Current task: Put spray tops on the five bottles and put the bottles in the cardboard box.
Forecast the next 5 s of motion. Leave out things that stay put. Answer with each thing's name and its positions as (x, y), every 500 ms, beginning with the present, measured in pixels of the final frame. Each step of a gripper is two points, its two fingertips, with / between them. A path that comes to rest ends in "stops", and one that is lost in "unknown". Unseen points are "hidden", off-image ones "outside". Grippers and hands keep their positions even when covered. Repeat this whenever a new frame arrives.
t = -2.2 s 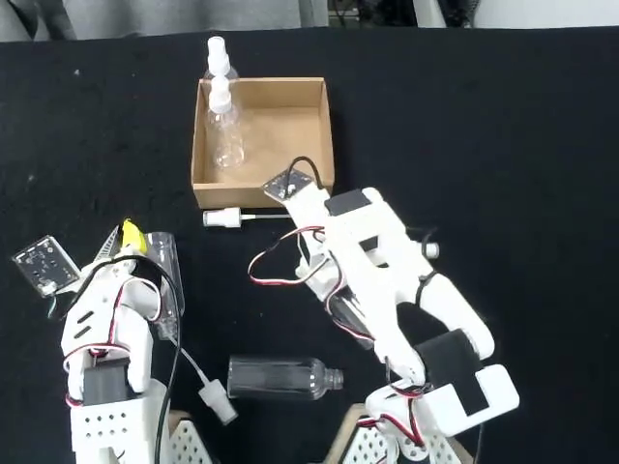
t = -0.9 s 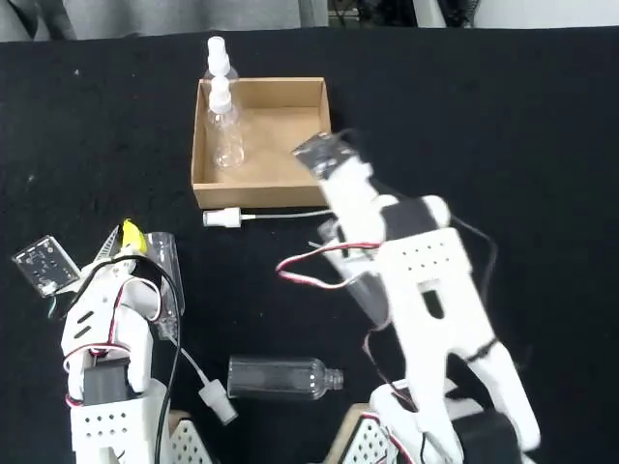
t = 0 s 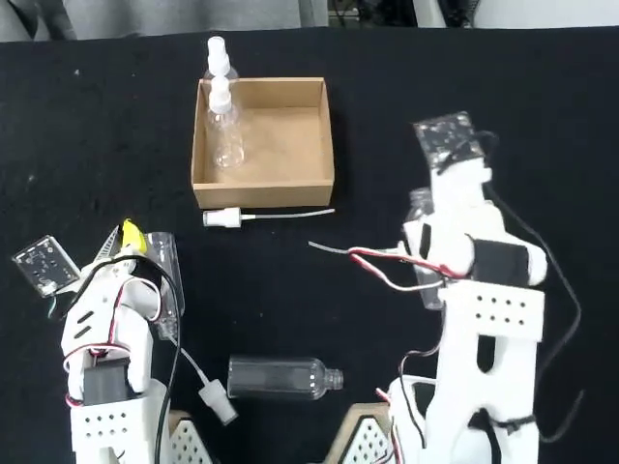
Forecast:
clear plastic bottle: (429, 251) (453, 239) (468, 227) (477, 222) (485, 219) (497, 219) (517, 224) (539, 231) (565, 235) (585, 243) (593, 250)
left gripper: (119, 225)/(127, 220) (119, 225)/(127, 220) (119, 225)/(127, 220) (118, 216)/(127, 213) (118, 205)/(127, 203) (150, 200)/(160, 201) (237, 218)/(246, 222) (312, 242)/(321, 250) (359, 247)/(370, 261) (388, 244)/(400, 268) (408, 241)/(420, 270)
right gripper: (408, 228)/(445, 223) (434, 211)/(472, 211) (449, 198)/(487, 199) (459, 193)/(498, 197) (469, 191)/(508, 196) (484, 191)/(522, 198) (506, 196)/(543, 206) (531, 203)/(567, 216) (560, 208)/(595, 225) (583, 212)/(613, 236) (592, 219)/(617, 246)

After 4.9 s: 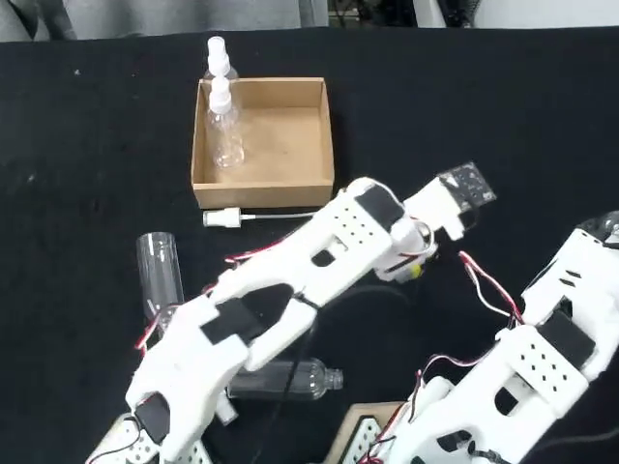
clear plastic bottle: (593, 250) (593, 250) (593, 250) (592, 250) (590, 246) (587, 243) (557, 223) (522, 207) (488, 192) (447, 179) (388, 176)
white spray top with tube: (385, 250) (385, 250) (385, 250) (385, 250) hidden hidden hidden hidden hidden (251, 102) (213, 101)
left gripper: (405, 242)/(418, 271) (415, 241)/(425, 266) (416, 244)/(424, 263) (415, 242)/(422, 258) (404, 227)/(412, 243) (394, 212)/(401, 228) (372, 158)/(383, 172) (336, 118)/(355, 132) (296, 85)/(326, 100) (254, 56)/(293, 71) (209, 56)/(254, 67)
right gripper: (592, 219)/(617, 246) (592, 219)/(617, 246) (592, 219)/(617, 246) (591, 219)/(617, 245) (588, 217)/(617, 242) (584, 215)/(616, 238) (550, 198)/(588, 216) (509, 185)/(553, 196) (467, 174)/(518, 177) (421, 163)/(477, 159) (359, 166)/(413, 152)

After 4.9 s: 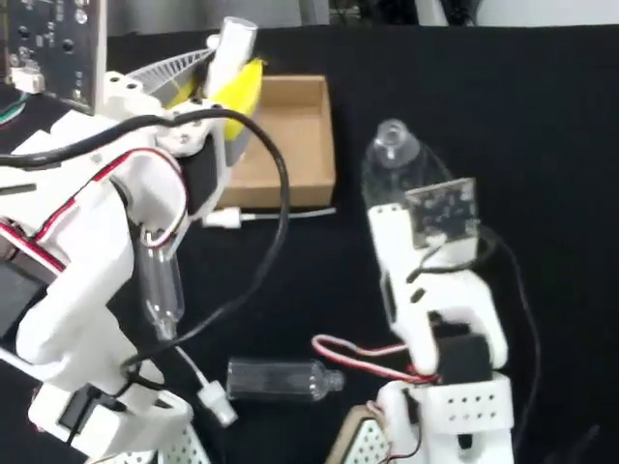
clear plastic bottle: (396, 171) (356, 196) (315, 219) (309, 222) (301, 231) (273, 246) (251, 260) (233, 278) (231, 281) stops
white spray top with tube: (218, 95) (195, 128) (164, 153) (143, 207) (161, 201) (169, 201) (180, 207) (141, 197) (151, 192) (156, 188) (158, 187)
left gripper: (215, 49)/(259, 61) (186, 85)/(232, 92) (154, 105)/(201, 114) (127, 168)/(175, 176) (138, 161)/(185, 169) (141, 163)/(190, 169) (153, 171)/(198, 175) (103, 169)/(141, 160) (116, 164)/(152, 155) (123, 161)/(158, 152) (124, 159)/(159, 150)
right gripper: (367, 160)/(423, 146) (328, 193)/(374, 175) (289, 217)/(335, 194) (284, 221)/(329, 197) (276, 233)/(320, 207) (248, 250)/(287, 218) (227, 268)/(264, 231) (209, 290)/(243, 249) (205, 293)/(240, 253) stops

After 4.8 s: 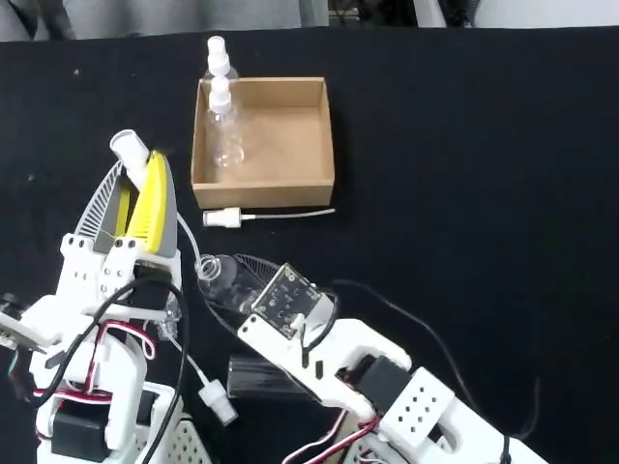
clear plastic bottle: (230, 283) (230, 283) (230, 283) (234, 279) (242, 265) (248, 250) (251, 245) stops
white spray top with tube: (156, 188) (161, 185) (165, 184) (191, 189) (203, 191) (211, 195) (224, 204) (232, 212) (235, 216) (238, 221) (238, 221)
left gripper: (122, 161)/(157, 152) (128, 156)/(162, 148) (133, 154)/(167, 146) (165, 160)/(200, 158) (177, 161)/(212, 160) (182, 164)/(217, 165) (199, 173)/(232, 176) (211, 182)/(243, 183) (214, 189)/(251, 193) (213, 194)/(259, 202) (204, 187)/(250, 195)
right gripper: (203, 295)/(238, 255) (203, 295)/(238, 255) (203, 295)/(238, 255) (204, 289)/(233, 247) (214, 276)/(247, 233) (220, 260)/(258, 221) (222, 254)/(262, 216) stops

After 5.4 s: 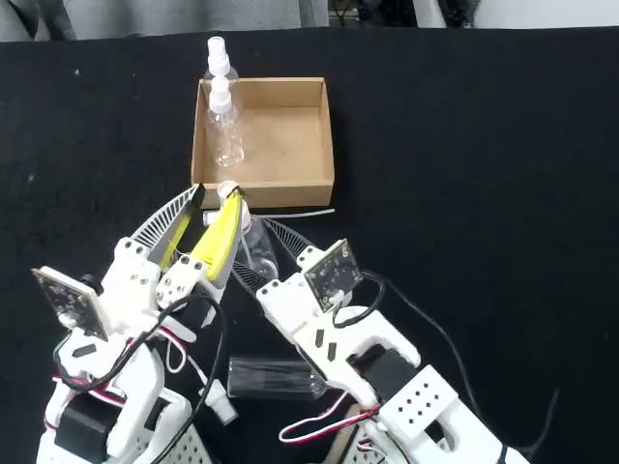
clear plastic bottle: (250, 246) (250, 246) (244, 248) (237, 251) (241, 249) (244, 248) (247, 247) (250, 248) (258, 245) (267, 242) (271, 243)
white spray top with tube: (238, 221) (238, 221) (232, 224) (227, 228) (235, 229) (244, 230) (254, 240) (261, 249) (270, 245) (278, 241) (280, 241)
left gripper: (199, 185)/(238, 190) (158, 176)/(195, 175) (134, 170)/(166, 162) (148, 169)/(173, 164) (174, 176)/(194, 174) (200, 183)/(215, 185) (218, 188)/(230, 192) (215, 184)/(226, 189) (180, 176)/(193, 179) (141, 190)/(155, 191) (130, 214)/(142, 213)
right gripper: (223, 253)/(263, 218) (223, 253)/(263, 218) (218, 256)/(257, 219) (212, 260)/(251, 221) (217, 261)/(257, 221) (221, 263)/(263, 221) (224, 264)/(263, 222) (226, 265)/(262, 225) (232, 257)/(271, 222) (241, 251)/(284, 219) (246, 253)/(289, 222)

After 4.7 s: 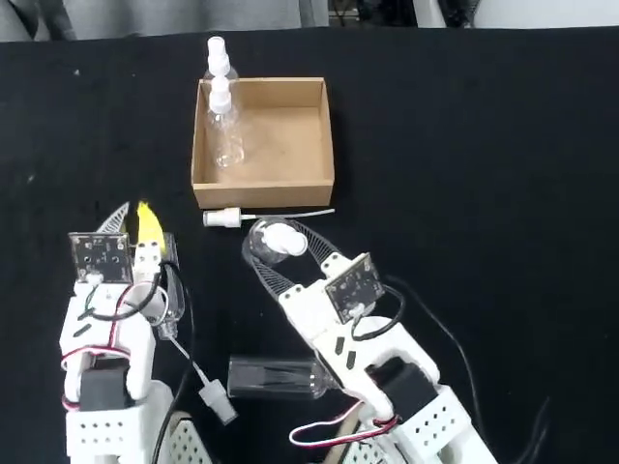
clear plastic bottle: (271, 242) (272, 244) (272, 244) (273, 247) (278, 256) (280, 244) (267, 223) (247, 196) (229, 173) (233, 153) (231, 143)
white spray top with tube: (280, 240) (280, 242) (280, 242) (281, 244) (283, 250) (287, 239) (270, 208) (246, 177) (226, 153) (231, 134) (230, 125)
left gripper: (129, 202)/(142, 202) (131, 221)/(142, 220) (132, 223)/(141, 222) (131, 227)/(139, 224) (132, 232)/(140, 229) stops
right gripper: (245, 251)/(288, 219) (247, 254)/(289, 223) (247, 254)/(289, 223) (248, 258)/(291, 226) (255, 269)/(299, 235) (256, 256)/(301, 220) (242, 229)/(291, 193) (223, 203)/(268, 174) (205, 180)/(247, 153) (210, 159)/(250, 135) (210, 150)/(249, 127)

